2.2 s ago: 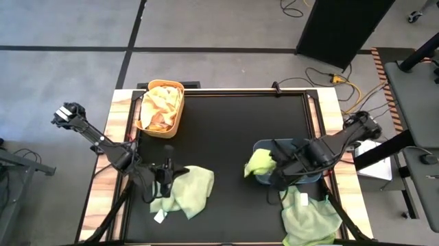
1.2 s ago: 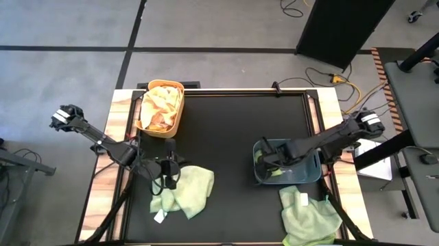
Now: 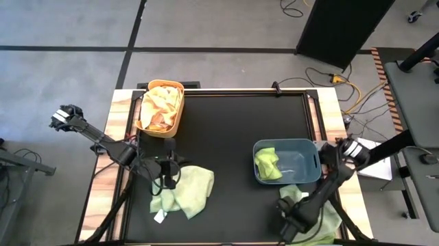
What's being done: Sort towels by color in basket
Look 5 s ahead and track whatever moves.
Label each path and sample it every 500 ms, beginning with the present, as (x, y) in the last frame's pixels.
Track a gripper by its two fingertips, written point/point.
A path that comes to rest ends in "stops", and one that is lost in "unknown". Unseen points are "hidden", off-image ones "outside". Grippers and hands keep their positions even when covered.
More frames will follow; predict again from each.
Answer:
pale green towel: (308, 216) (298, 209) (281, 179) (277, 155) (288, 159) (287, 161) (289, 162) (290, 163) (290, 162) stops
left gripper: (190, 161)/(190, 163) (190, 161)/(190, 163) (192, 164)/(192, 166) (193, 169)/(193, 171) stops
right gripper: (285, 197)/(278, 206) (277, 193)/(274, 196) (279, 169)/(276, 172) (288, 151)/(286, 153) (294, 154)/(292, 156) (288, 155)/(286, 158) (283, 156)/(282, 161) (279, 157)/(277, 164) (285, 154)/(280, 161) stops

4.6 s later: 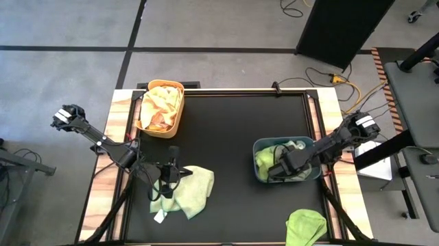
lime green towel: (305, 228) (305, 228) (305, 228) (305, 227) (301, 214) (275, 153) (294, 154) stops
pale green towel: (184, 192) (184, 192) (184, 192) (184, 192) (184, 192) (184, 192) (184, 192) (184, 192) (194, 193) (204, 194) (207, 195)
left gripper: (193, 172)/(193, 174) (193, 172)/(193, 174) (194, 172)/(194, 174) (194, 172)/(194, 174) (194, 172)/(194, 174) (194, 172)/(194, 174) (193, 171)/(193, 173) (184, 178)/(180, 187) (196, 177)/(193, 184) (208, 177)/(207, 181) (210, 170)/(210, 175)
right gripper: (285, 153)/(282, 159) (283, 152)/(279, 158) (289, 185)/(283, 192) (294, 212)/(287, 218) (289, 202)/(286, 204) (285, 151)/(282, 154) (289, 150)/(287, 154) (287, 149)/(283, 159) (271, 153)/(266, 165) (255, 156)/(250, 172) (237, 164)/(234, 178)

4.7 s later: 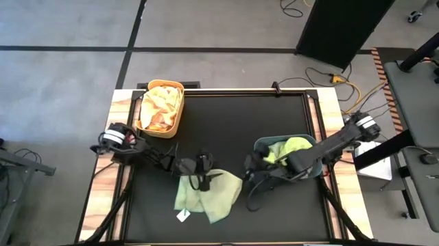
lime green towel: (295, 150) (295, 152) (295, 154) (295, 154) (295, 154) (293, 153) (291, 152) (296, 156) (302, 159) (302, 157) (303, 147)
pale green towel: (208, 195) (206, 195) (205, 195) (211, 193) (248, 161) (275, 159) (270, 159) (277, 160) (281, 162) (282, 159) (284, 147)
blue plastic basket: (288, 158) (288, 158) (287, 158) (287, 158) (287, 158) (285, 157) (280, 156) (285, 156) (287, 157) (288, 155) (288, 145)
left gripper: (213, 177)/(213, 180) (209, 165)/(208, 172) (205, 153)/(203, 165) (199, 150)/(200, 164) (197, 150)/(198, 164) (198, 150)/(198, 164) (199, 150)/(199, 164) (200, 151)/(200, 163) (200, 151)/(200, 163) (199, 151)/(199, 164) (196, 150)/(196, 163)
right gripper: (248, 158)/(244, 175) (230, 169)/(227, 180) (212, 180)/(210, 185) (213, 180)/(212, 183) (251, 157)/(250, 160) (276, 147)/(274, 150) (266, 149)/(264, 152) (276, 149)/(273, 155) (281, 147)/(274, 160) (283, 149)/(279, 158) (278, 136)/(275, 146)

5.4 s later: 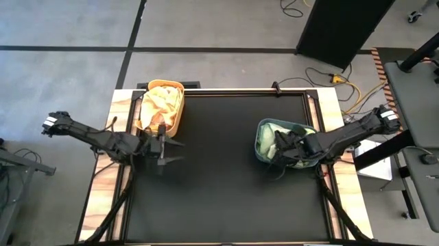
left gripper: (185, 145)/(185, 158) (184, 140)/(185, 152) (184, 134)/(185, 146) (179, 133)/(180, 145) (172, 136)/(173, 148) (174, 142)/(174, 151) (173, 147)/(173, 149) (175, 150)/(175, 152) stops
right gripper: (276, 132)/(273, 147) (269, 129)/(266, 143) (262, 126)/(260, 139) (263, 125)/(261, 135) (273, 131)/(272, 137) (279, 136)/(279, 138) stops

